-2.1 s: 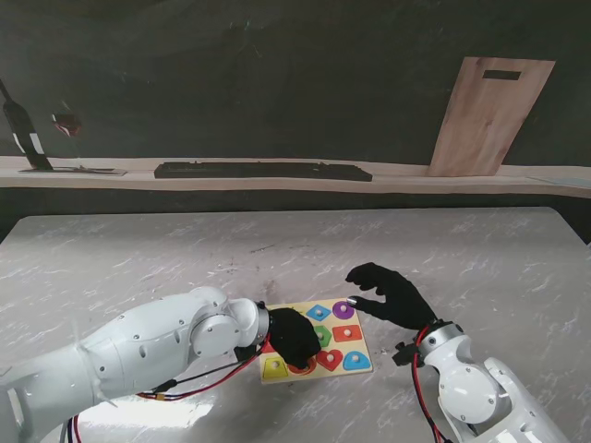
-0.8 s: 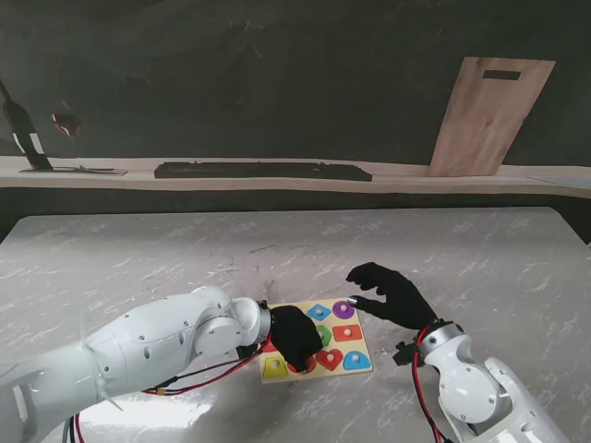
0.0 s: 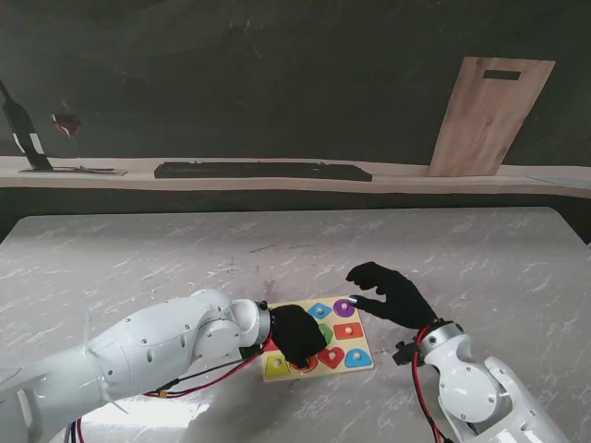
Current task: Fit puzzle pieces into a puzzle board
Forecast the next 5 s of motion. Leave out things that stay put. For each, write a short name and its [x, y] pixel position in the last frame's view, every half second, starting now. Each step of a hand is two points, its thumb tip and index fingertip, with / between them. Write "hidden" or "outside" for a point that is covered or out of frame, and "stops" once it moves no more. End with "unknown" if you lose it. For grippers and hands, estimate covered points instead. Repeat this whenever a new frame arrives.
left hand: [306, 367]/[315, 353] [305, 367]/[316, 353] [304, 366]/[316, 353] [302, 368]/[315, 351] [302, 370]/[315, 345] [304, 365]/[311, 338] [293, 344]/[298, 316] [261, 332]/[265, 304] [216, 330]/[222, 303] [195, 335]/[204, 317] [193, 336]/[201, 322]
right hand: [348, 299]/[346, 279] [348, 299]/[346, 279] [348, 299]/[346, 279] [348, 299]/[346, 279] [348, 299]/[347, 279] [348, 299]/[347, 279] [347, 300]/[345, 279] [343, 302]/[342, 282] [338, 305]/[339, 285] [338, 311]/[339, 290] [337, 311]/[338, 290]

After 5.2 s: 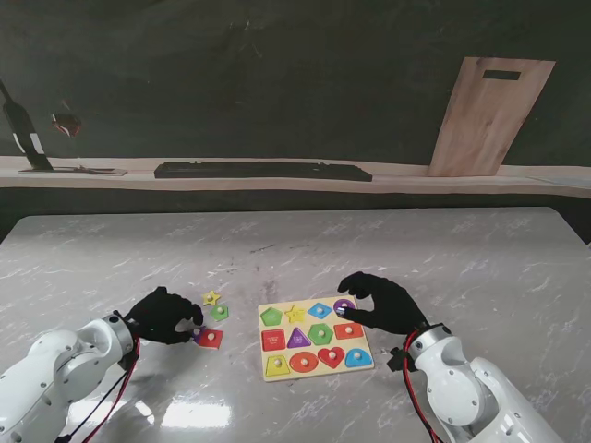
left hand: [192, 337]/[199, 323] [194, 337]/[201, 325] [195, 339]/[201, 328] [194, 339]/[201, 329] [193, 340]/[201, 330] [191, 342]/[199, 331] [187, 343]/[196, 332] [189, 341]/[199, 330] [203, 337]/[214, 327] [225, 328]/[237, 320] [256, 315]/[268, 310]
right hand: [337, 311]/[338, 290] [337, 311]/[338, 290] [338, 311]/[339, 290] [338, 311]/[340, 290] [339, 310]/[340, 290] [339, 310]/[341, 290] [339, 309]/[341, 289] [339, 308]/[341, 288] [339, 308]/[340, 288] [343, 307]/[344, 286] [351, 303]/[353, 282]

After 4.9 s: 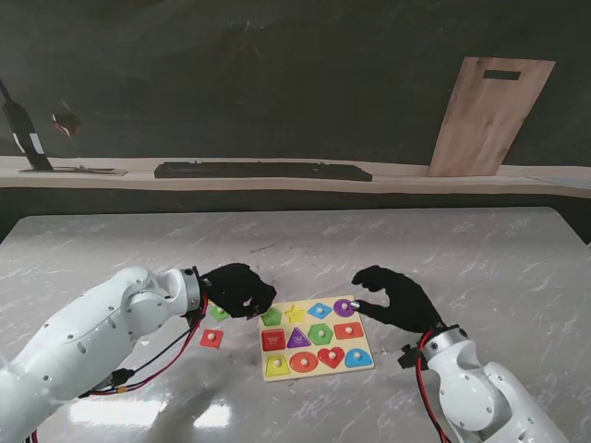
purple triangle puzzle piece: hidden hidden [290, 326] [294, 331] [297, 336] stops
left hand: [251, 316]/[263, 310] [274, 317]/[286, 311] [286, 329]/[298, 324] [291, 333]/[303, 329] [295, 339]/[307, 334] [295, 343]/[308, 338] [295, 341]/[308, 336] [295, 341]/[307, 336] [295, 341]/[308, 338] [297, 341]/[309, 337] [300, 342]/[310, 336]

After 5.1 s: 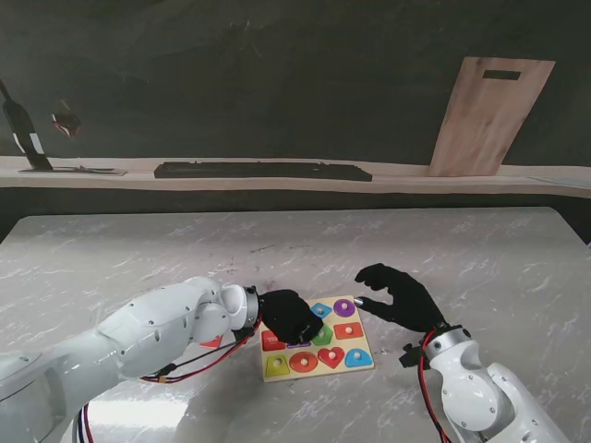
left hand: [300, 342]/[310, 336] [301, 343]/[310, 335] [303, 343]/[308, 333] [307, 341]/[310, 321] [275, 337]/[279, 318] [241, 333]/[245, 315] [214, 333]/[218, 314] [211, 343]/[221, 323] [210, 342]/[221, 327] [208, 342]/[218, 329] [207, 342]/[216, 330]
right hand: [355, 301]/[356, 281] [355, 300]/[356, 280] [356, 300]/[356, 280] [356, 300]/[356, 280] [350, 302]/[352, 283] [345, 305]/[347, 286] [341, 307]/[343, 289] stops

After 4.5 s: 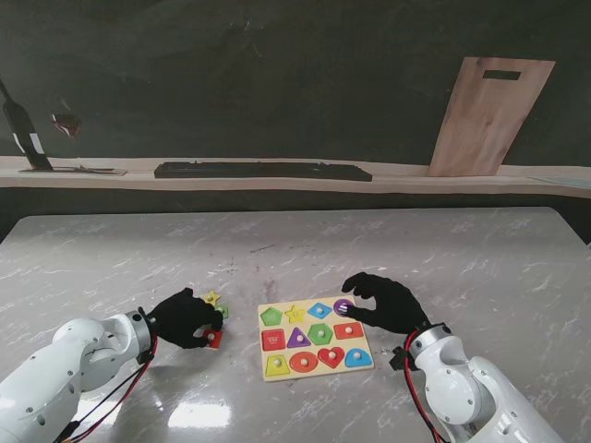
red square puzzle piece: [211, 339] [209, 339] [207, 339] [205, 340] [225, 329] [246, 319] [264, 323] [271, 336] [273, 339] stops
left hand: [208, 342]/[218, 329] [207, 342]/[216, 330] [205, 342]/[214, 331] [204, 341]/[212, 332] [225, 331]/[232, 321] [246, 321]/[252, 310] [265, 324]/[270, 313] [272, 335]/[278, 324] [275, 340]/[280, 328] [276, 342]/[281, 330] [279, 338]/[280, 326]
right hand: [340, 308]/[343, 290] [340, 308]/[343, 290] [340, 308]/[344, 290] [341, 307]/[344, 290] [342, 306]/[345, 287] [343, 304]/[346, 284] [351, 302]/[351, 281] [352, 300]/[353, 280] stops

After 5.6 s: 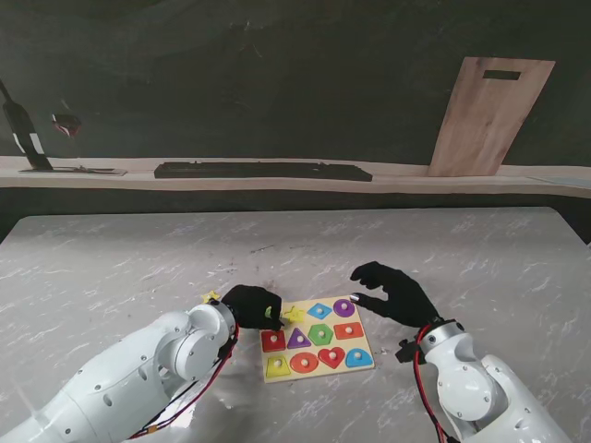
green pentagon puzzle piece: hidden [219, 312] [219, 312] [219, 312] [219, 312] [219, 312] [218, 312] [217, 313] [222, 312] [235, 310] [243, 309]
left hand: [282, 327]/[276, 317] [266, 308]/[259, 298] [239, 304]/[235, 293] [223, 308]/[223, 296] [220, 312]/[223, 301] [220, 315]/[223, 305] [220, 316]/[223, 306] [220, 316]/[224, 307] [225, 316]/[229, 307] [240, 313]/[242, 304] [248, 311]/[250, 303]
right hand: [351, 297]/[351, 279] [344, 292]/[344, 279] stops

